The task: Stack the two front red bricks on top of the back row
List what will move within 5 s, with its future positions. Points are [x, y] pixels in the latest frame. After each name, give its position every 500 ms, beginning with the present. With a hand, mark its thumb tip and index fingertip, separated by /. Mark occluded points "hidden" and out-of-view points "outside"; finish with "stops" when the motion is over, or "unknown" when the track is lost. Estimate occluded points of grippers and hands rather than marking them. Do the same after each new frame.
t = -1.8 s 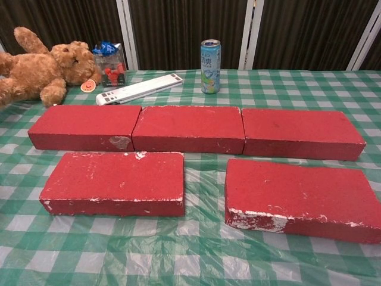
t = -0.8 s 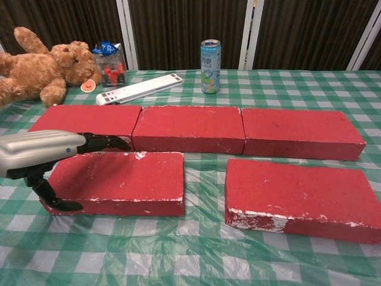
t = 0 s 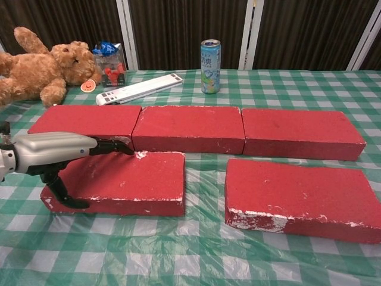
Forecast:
red brick with chipped edges: [117, 184] [115, 181] [111, 175] [117, 146] [130, 104] [138, 101] [141, 108] [138, 111] [134, 110] stops
left robot hand: [89, 206]/[134, 153] [87, 206]/[132, 152] [82, 202]/[128, 145] [89, 172]/[133, 117] [103, 125]/[143, 77] [114, 119]/[150, 79] [116, 125]/[153, 85] [114, 127]/[151, 88] [110, 126]/[148, 87] stops

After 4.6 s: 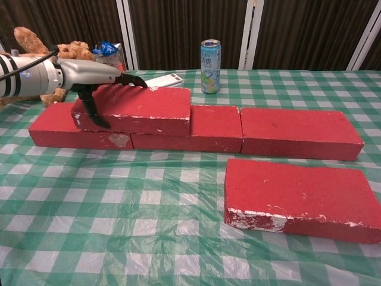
red brick with large white scuff: [303, 200] [303, 200] [303, 200] [303, 200] [303, 200] [303, 200] [303, 200] [303, 200] [305, 195] [297, 155] [279, 83]
left robot hand: [110, 127]/[147, 87] [107, 126]/[145, 87] [107, 127]/[145, 90] [107, 124]/[144, 86] [102, 118]/[139, 76] [80, 114]/[109, 70] [10, 114]/[3, 80] outside outside outside outside
right robot hand: outside outside outside outside outside outside [368, 211]/[334, 142] [326, 227]/[296, 153] [323, 224]/[295, 156] [316, 178]/[290, 119] [298, 99]/[274, 50]

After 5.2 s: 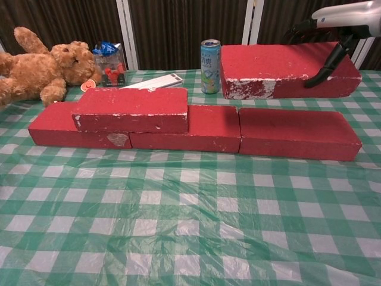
red brick with large white scuff: [289, 71] [268, 98] [256, 104] [248, 109] [245, 109] stops
right robot hand: [304, 85]/[282, 43] [284, 110]/[262, 72] [270, 116]/[251, 80] [262, 121]/[244, 84] [258, 121]/[242, 85] [256, 122]/[240, 86] [263, 125]/[244, 82] [277, 111]/[260, 65] [318, 98]/[305, 80] [319, 110]/[309, 103] [306, 115]/[299, 106]

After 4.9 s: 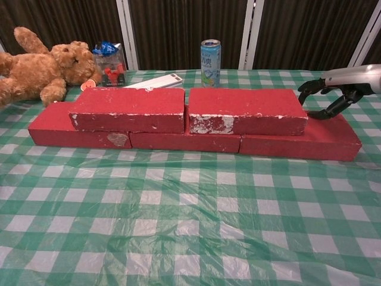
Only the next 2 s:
red brick with large white scuff: [246, 111] [241, 113] stops
right robot hand: [307, 114]/[300, 105] [303, 118]/[296, 108] [310, 113]/[300, 101] [315, 110]/[302, 97] outside

